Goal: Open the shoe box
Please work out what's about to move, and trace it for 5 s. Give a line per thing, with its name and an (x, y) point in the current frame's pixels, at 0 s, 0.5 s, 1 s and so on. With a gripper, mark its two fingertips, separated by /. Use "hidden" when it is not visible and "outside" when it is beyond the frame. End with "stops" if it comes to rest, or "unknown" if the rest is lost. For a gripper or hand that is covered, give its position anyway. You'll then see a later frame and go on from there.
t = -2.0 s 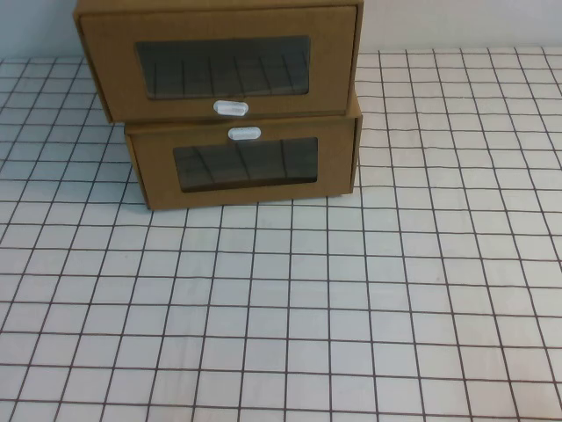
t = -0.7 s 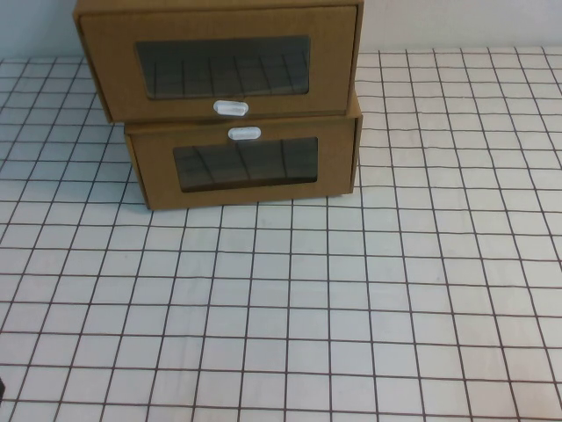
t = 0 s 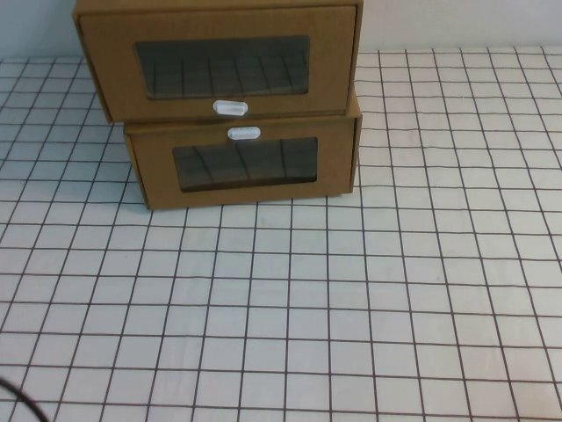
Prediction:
brown cardboard shoe box drawer with window and white handle: (225, 62) (225, 62) (225, 62) (225, 62) (225, 62) (225, 62) (225, 63) (227, 66) (228, 71) stops
right gripper: outside outside outside outside outside outside (384, 165)/(384, 187) (241, 139)/(234, 174) (237, 124)/(230, 158) (235, 116)/(228, 149) (235, 105)/(228, 139)

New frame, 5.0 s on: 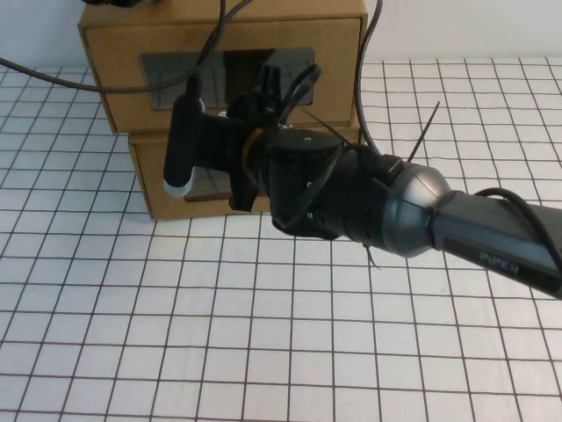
brown cardboard shoe box drawer with window and white handle: (228, 73) (228, 73) (229, 72) (227, 69) (226, 70) (242, 92) (249, 129) (251, 147) (252, 152) stops
right gripper: (235, 105)/(228, 139) (234, 107)/(227, 139) (237, 106)/(233, 133) (236, 107)/(234, 120) (234, 109)/(234, 119) (256, 144)/(255, 155) (264, 213)/(262, 224) (271, 257)/(268, 276) (277, 283)/(271, 316) outside outside

